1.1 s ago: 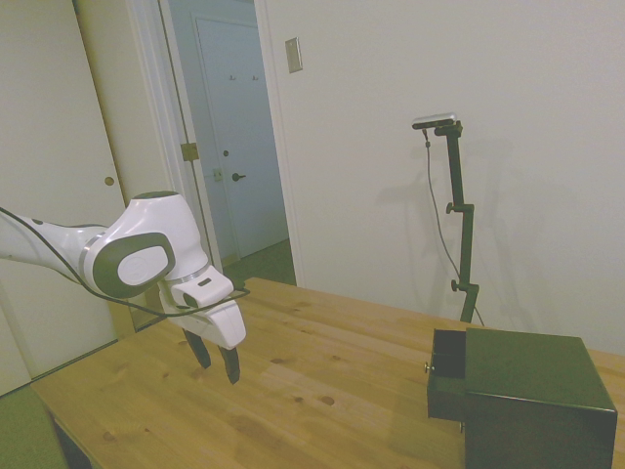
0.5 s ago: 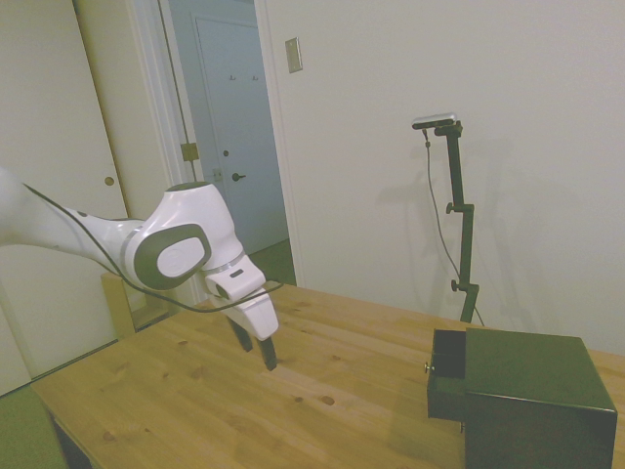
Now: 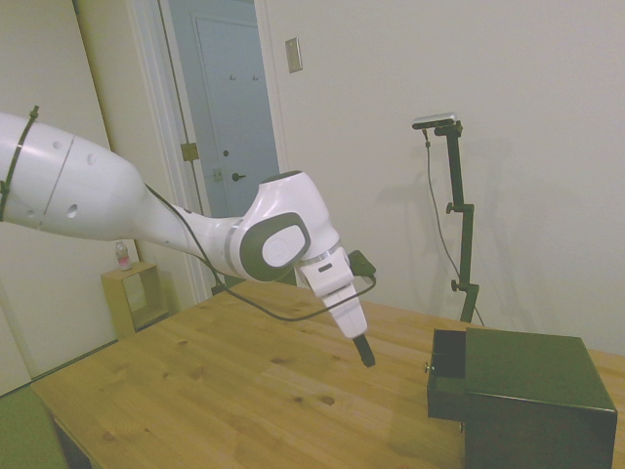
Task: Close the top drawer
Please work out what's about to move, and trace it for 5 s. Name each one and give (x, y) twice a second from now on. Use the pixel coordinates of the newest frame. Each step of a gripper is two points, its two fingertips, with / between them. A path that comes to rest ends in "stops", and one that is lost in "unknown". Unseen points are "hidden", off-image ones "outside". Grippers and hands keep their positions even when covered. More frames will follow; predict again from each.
dark metal drawer with knob: (448, 375) (448, 375) (448, 375) (448, 375) (448, 375) (448, 375) (450, 376) (456, 377) (466, 379) (472, 379) (475, 380)
gripper: (366, 359)/(353, 335) (388, 371)/(382, 344) (388, 367)/(386, 347) (395, 363)/(394, 353) (402, 363)/(402, 362) (404, 367)/(404, 367) (416, 375)/(416, 375) (431, 386)/(431, 386) (448, 387)/(448, 387) (461, 389)/(461, 389) (463, 390)/(463, 390)

